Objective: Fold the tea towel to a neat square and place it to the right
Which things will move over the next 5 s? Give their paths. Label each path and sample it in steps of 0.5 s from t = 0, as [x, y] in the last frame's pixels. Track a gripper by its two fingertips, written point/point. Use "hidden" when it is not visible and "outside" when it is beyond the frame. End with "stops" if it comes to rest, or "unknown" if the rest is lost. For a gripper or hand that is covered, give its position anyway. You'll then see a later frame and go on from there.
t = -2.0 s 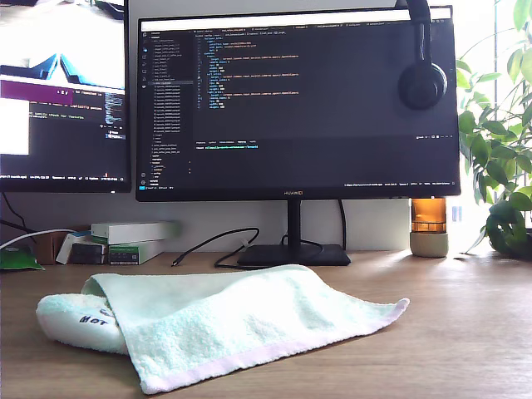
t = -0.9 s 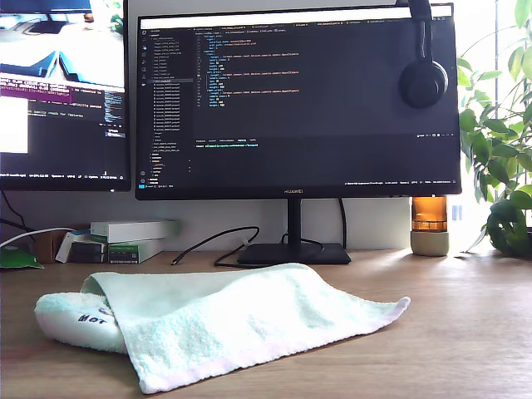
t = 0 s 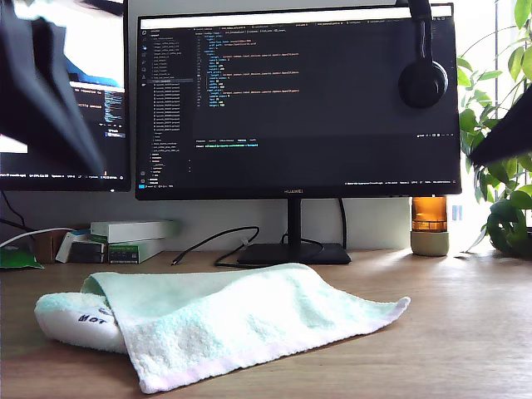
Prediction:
pastel striped tea towel: [216, 320] [216, 320] [216, 320] [216, 320] [216, 320] [218, 317] [222, 314] [219, 309] [211, 296] [205, 289] [205, 271]
left gripper: [93, 175]/[103, 168] [102, 320]/[132, 295] [120, 387]/[160, 353] [109, 397]/[148, 370] [137, 397]/[153, 372] [162, 397]/[170, 371] [186, 383]/[195, 371] [183, 308]/[189, 302] [182, 242]/[189, 235] [182, 219]/[191, 211] [188, 174]/[196, 166]
right gripper: [474, 164]/[469, 157] [459, 205]/[453, 198] [452, 226]/[445, 218] [450, 225]/[442, 216] [445, 220]/[437, 211] [442, 222]/[434, 214] [435, 227]/[427, 218] [412, 232]/[401, 215] [398, 282]/[387, 257] [389, 320]/[380, 290] [379, 322]/[372, 293]

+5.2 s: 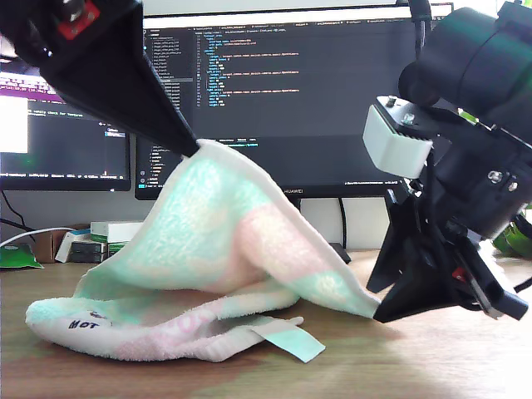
pastel striped tea towel: [205, 264] [205, 264] [206, 262] [206, 240] [214, 195] [234, 166] [260, 150] [275, 114] [249, 123] [262, 132] [270, 137]
left gripper: [190, 156]/[199, 148] [190, 154]/[199, 145] [178, 150]/[186, 143] [153, 114]/[161, 106] [155, 43]/[163, 36] outside outside outside [170, 32]/[176, 27] [179, 33]/[185, 28] [171, 27]/[177, 21]
right gripper: [377, 320]/[370, 291] [380, 319]/[377, 298] [384, 292]/[384, 276] [360, 165]/[355, 160] [344, 60]/[338, 56] [343, 2]/[337, 0] outside outside [322, 3]/[318, 0] [347, 10]/[342, 7] [367, 20]/[361, 17]

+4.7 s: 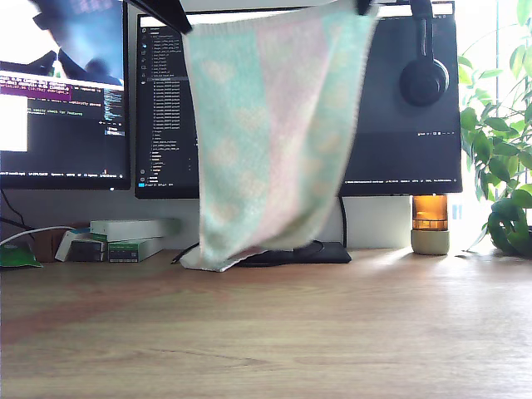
pastel striped tea towel: [271, 131] [269, 141] [266, 147] [266, 153] [269, 196] [272, 239] [277, 271] [284, 289] [291, 306] [307, 317] [304, 315]
left gripper: [185, 34]/[191, 29] [161, 22]/[168, 16] [142, 36]/[150, 29] [121, 43]/[130, 35] [75, 95]/[83, 85] [28, 147]/[36, 136] [0, 178]/[8, 166] outside outside outside [3, 266]/[12, 259]
right gripper: [363, 15]/[358, 12] [370, 24]/[363, 21] [381, 31]/[374, 27] [394, 42]/[387, 37] outside outside outside outside outside outside outside

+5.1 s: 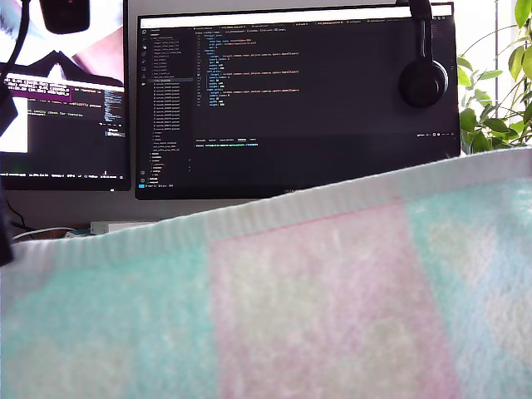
pastel striped tea towel: [303, 314] [303, 305] [301, 301] [290, 301] [290, 293] [291, 294] [292, 297] [293, 301] [291, 301] [293, 309] [293, 309]
left gripper: [3, 266]/[12, 259] [91, 218]/[100, 211] [155, 211]/[163, 204] [163, 227]/[170, 221] [178, 216]/[184, 210] [182, 221]/[188, 215] [183, 232]/[188, 227] [185, 249]/[190, 244] [175, 246]/[180, 239] [137, 253]/[143, 247] [132, 212]/[137, 206]
right gripper: outside [471, 186]/[457, 178] [413, 207]/[405, 201] [374, 223]/[367, 219] [378, 223]/[371, 219] [378, 230]/[371, 226] [374, 240]/[368, 236] [372, 248]/[366, 244] [377, 240]/[371, 236] [377, 243]/[372, 238] [373, 232]/[368, 227]

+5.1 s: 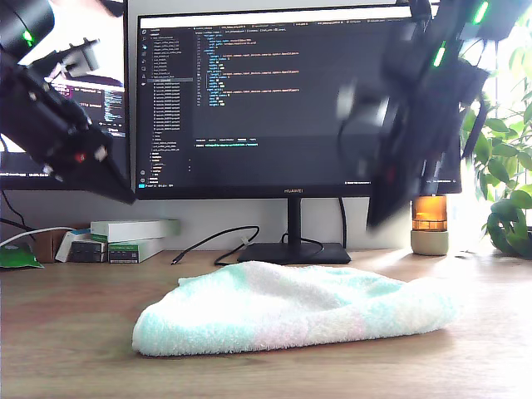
pastel striped tea towel: [293, 309] [293, 309] [293, 309] [297, 309] [304, 309] stops
left gripper: [130, 204]/[136, 198] [133, 211]/[139, 205] [162, 226]/[169, 217] [179, 230]/[185, 221] [177, 234]/[184, 224] [177, 234]/[184, 224] [178, 233]/[185, 223] [178, 233]/[185, 223] [177, 233]/[184, 223] [177, 242]/[183, 233] [186, 276]/[191, 261]
right gripper: [372, 229]/[367, 224] [412, 205]/[405, 200] [424, 230]/[416, 219] [420, 277]/[410, 266] [428, 322]/[414, 318] [413, 244]/[406, 238] [477, 305]/[446, 281] [473, 318]/[443, 295] [472, 331]/[442, 308] [458, 330]/[440, 313] [448, 325]/[439, 314]

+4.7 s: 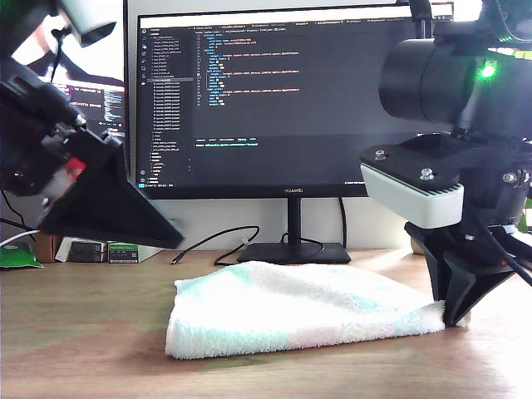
pastel striped tea towel: [308, 309] [307, 309] [306, 309] [306, 308] [304, 308] [302, 308] [287, 317] [271, 287] [259, 227] [250, 185] [250, 199]
left gripper: [176, 248]/[183, 239] [193, 295]/[197, 275] [209, 343]/[210, 310] [227, 366]/[227, 333] [232, 351]/[229, 331] [219, 347]/[221, 334] [185, 358]/[191, 346] [168, 296]/[173, 285] [172, 183]/[178, 175] [173, 110]/[178, 105] [170, 141]/[175, 135]
right gripper: [449, 326]/[440, 314] [447, 325]/[438, 314] [445, 325]/[437, 313] [444, 324]/[436, 313] [442, 324]/[433, 312] [444, 320]/[435, 309] [460, 326]/[449, 314] [429, 273]/[418, 262] [362, 177]/[354, 169] [320, 106]/[311, 99] [336, 136]/[328, 131]

